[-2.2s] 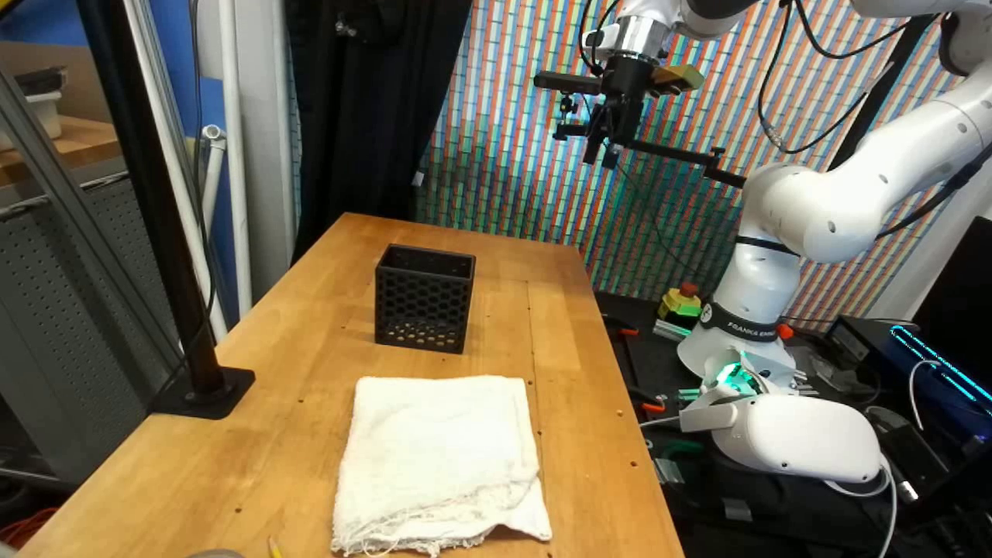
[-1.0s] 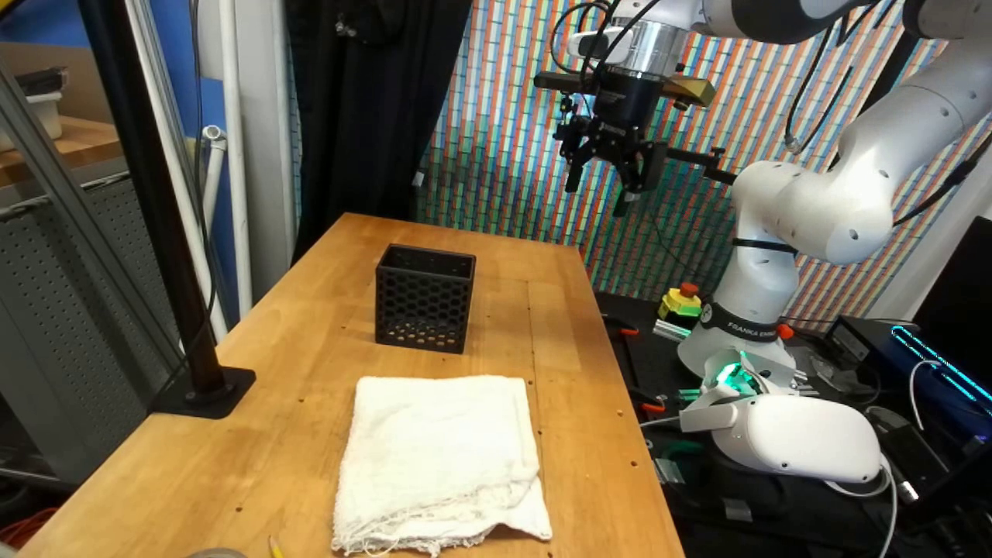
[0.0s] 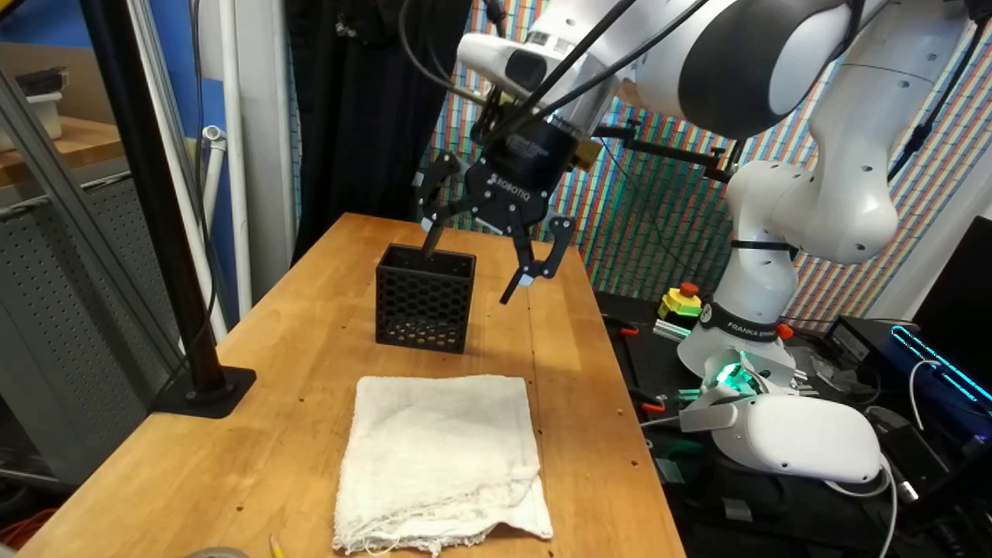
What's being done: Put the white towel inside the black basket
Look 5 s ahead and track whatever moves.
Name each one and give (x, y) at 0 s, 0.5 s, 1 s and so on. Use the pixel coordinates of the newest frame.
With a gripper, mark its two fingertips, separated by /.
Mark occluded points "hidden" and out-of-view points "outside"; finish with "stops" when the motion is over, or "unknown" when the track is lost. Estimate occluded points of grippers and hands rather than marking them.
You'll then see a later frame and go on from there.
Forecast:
white towel: (442, 462) (442, 462) (442, 461) (440, 453) (438, 438) (445, 426) (459, 376) (472, 247) (484, 180) (466, 199) (429, 234)
gripper: (428, 255)/(501, 297) (401, 358)/(472, 385) (417, 410)/(486, 433) (425, 419)/(488, 443) (436, 412)/(470, 427) (454, 411)/(464, 416) (475, 344)/(484, 351) (492, 209)/(499, 218) (494, 159)/(501, 167) (472, 172)/(479, 179) (434, 207)/(443, 213)

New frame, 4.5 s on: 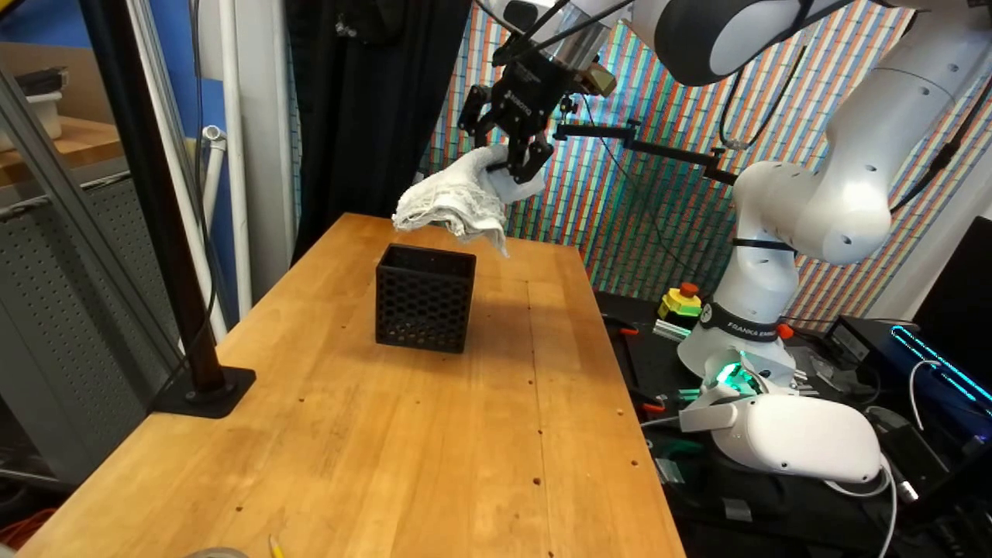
white towel: (468, 197) (432, 232) (420, 265) (420, 278) (424, 285) (432, 284) (443, 279) stops
gripper: (474, 171)/(482, 178) (435, 204)/(444, 209) (429, 243)/(438, 247) (433, 267)/(443, 270) (441, 279)/(450, 281) (438, 267)/(459, 274) (439, 228)/(492, 245) (446, 205)/(492, 222) (461, 211)/(473, 215) (460, 236)/(470, 239) (450, 265)/(459, 267)

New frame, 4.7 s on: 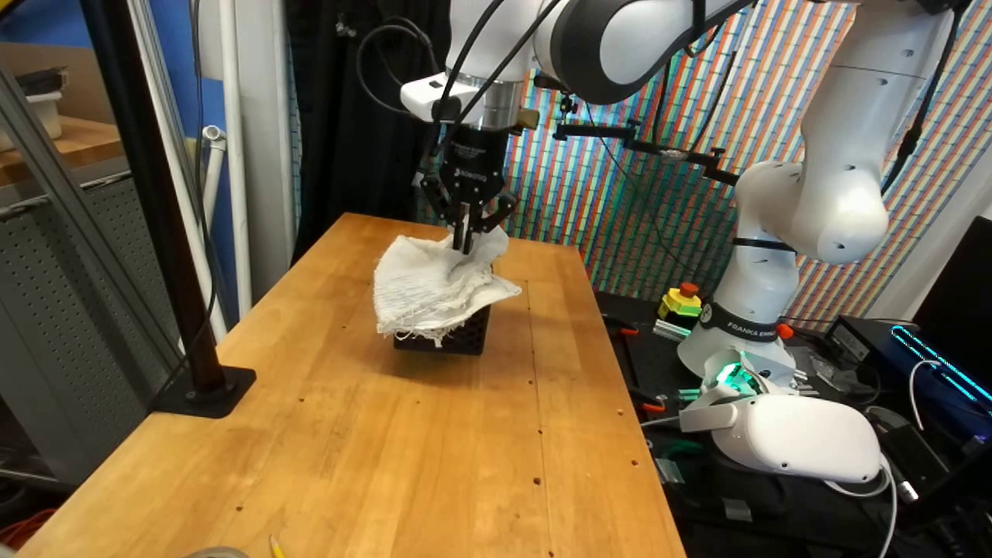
white towel: (442, 284) (442, 275) (443, 267) (447, 265) (454, 267) stops
black perforated basket: (443, 301) (445, 296) (446, 290) (451, 289) (458, 290) stops
gripper: (456, 247)/(466, 250) (450, 272)/(459, 274) (453, 281)/(462, 282) (455, 282)/(463, 283) (471, 270)/(479, 271) (483, 238)/(492, 241) (499, 258)/(511, 261) (498, 296)/(508, 298) (480, 266)/(490, 268) (475, 228)/(484, 231) (476, 235)/(485, 238)

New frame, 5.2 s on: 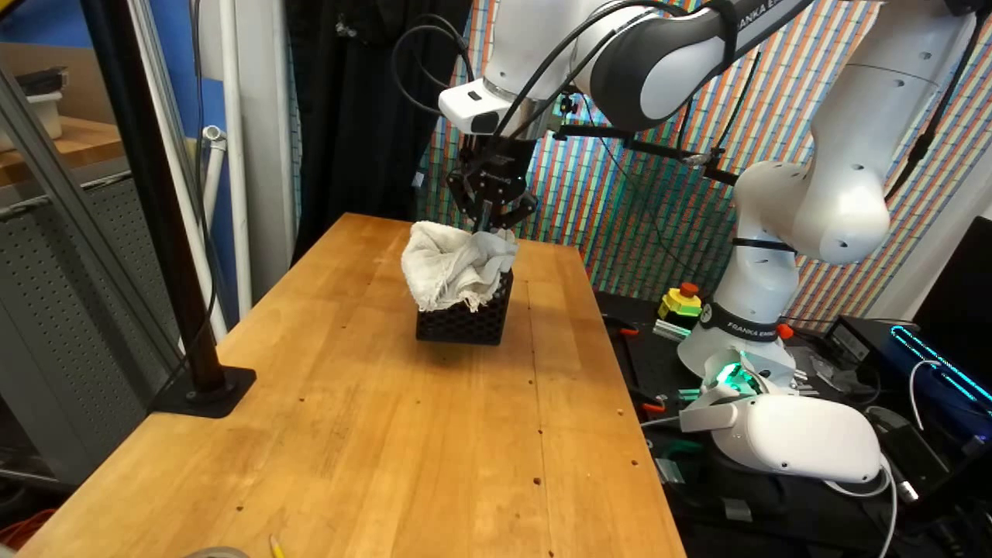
gripper: (473, 238)/(482, 241) (469, 254)/(478, 257) (478, 295)/(487, 296) (478, 296)/(487, 297) (476, 271)/(486, 273) (486, 227)/(495, 231) (495, 277)/(506, 280) (462, 304)/(474, 306) (445, 286)/(455, 288) (441, 269)/(452, 271) (446, 234)/(456, 237)

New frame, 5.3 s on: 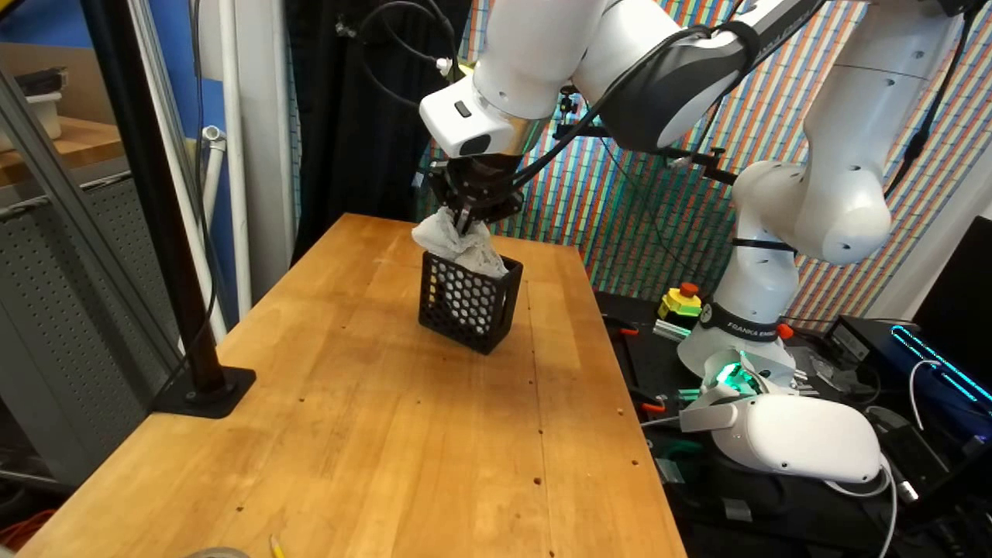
gripper: (452, 224)/(462, 228) (465, 233)/(475, 236) (469, 259)/(478, 262) (473, 249)/(481, 252) (475, 259)/(483, 262) (477, 279)/(485, 281) (475, 284)/(483, 287) (474, 265)/(482, 269) (471, 228)/(479, 232) (467, 213)/(474, 217) (464, 220)/(473, 225)

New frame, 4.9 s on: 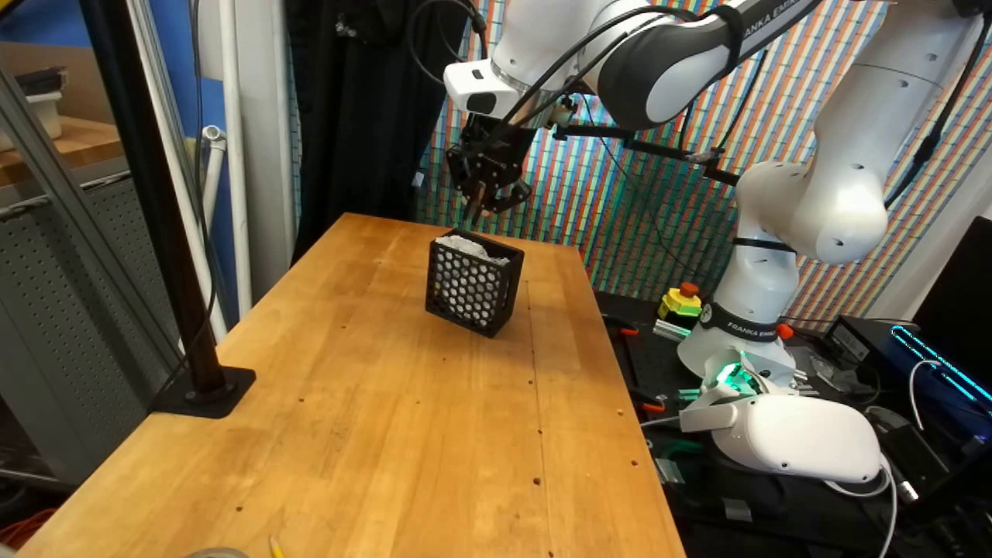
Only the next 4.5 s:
gripper: (465, 217)/(474, 222) (462, 234)/(471, 239) (462, 249)/(470, 253) (467, 262)/(474, 266) (470, 267)/(478, 270) (472, 278)/(479, 281) (466, 283)/(473, 286) (462, 280)/(468, 284) (465, 258)/(471, 262) (478, 193)/(484, 199)

